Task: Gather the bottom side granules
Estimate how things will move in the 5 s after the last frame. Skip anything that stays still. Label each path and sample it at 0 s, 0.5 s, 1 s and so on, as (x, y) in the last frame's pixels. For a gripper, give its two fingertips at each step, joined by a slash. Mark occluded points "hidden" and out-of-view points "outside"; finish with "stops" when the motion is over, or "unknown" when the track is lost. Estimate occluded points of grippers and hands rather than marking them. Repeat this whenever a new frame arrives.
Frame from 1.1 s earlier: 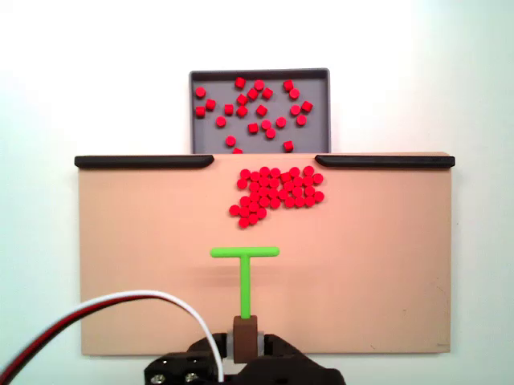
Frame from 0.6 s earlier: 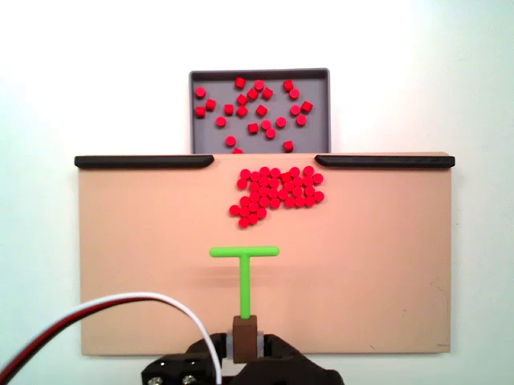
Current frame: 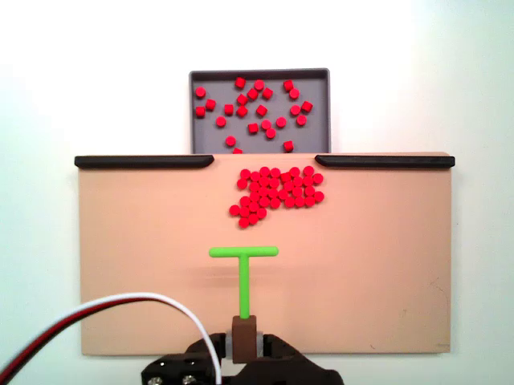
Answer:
green T-shaped pusher with brown handle: (244, 300) (243, 300) (245, 300) (241, 300) (239, 298) (238, 296) (237, 293) (238, 291) (240, 283) (248, 268) (252, 252)
black robot gripper: (227, 334)/(261, 334) (227, 334)/(261, 334) (228, 333)/(261, 335) (223, 332)/(257, 336) (221, 330)/(253, 333) (220, 326)/(251, 328) (220, 322)/(250, 324) (222, 319)/(251, 320) (225, 310)/(254, 311) (233, 294)/(261, 296) (236, 279)/(264, 281)

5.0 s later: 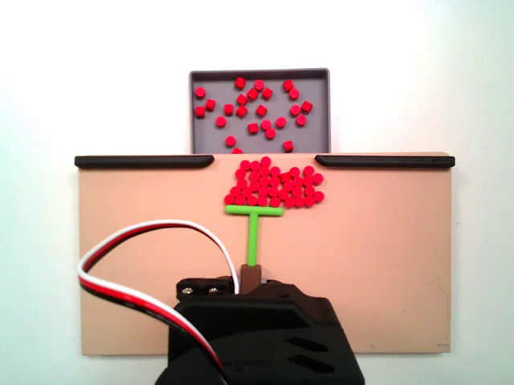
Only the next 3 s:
green T-shaped pusher with brown handle: (253, 251) (242, 267) (235, 282) (247, 293) (256, 302) stops
black robot gripper: (237, 278)/(265, 280) (224, 295)/(253, 297) (217, 311)/(246, 314) (229, 323)/(261, 326) (239, 334)/(272, 335) stops

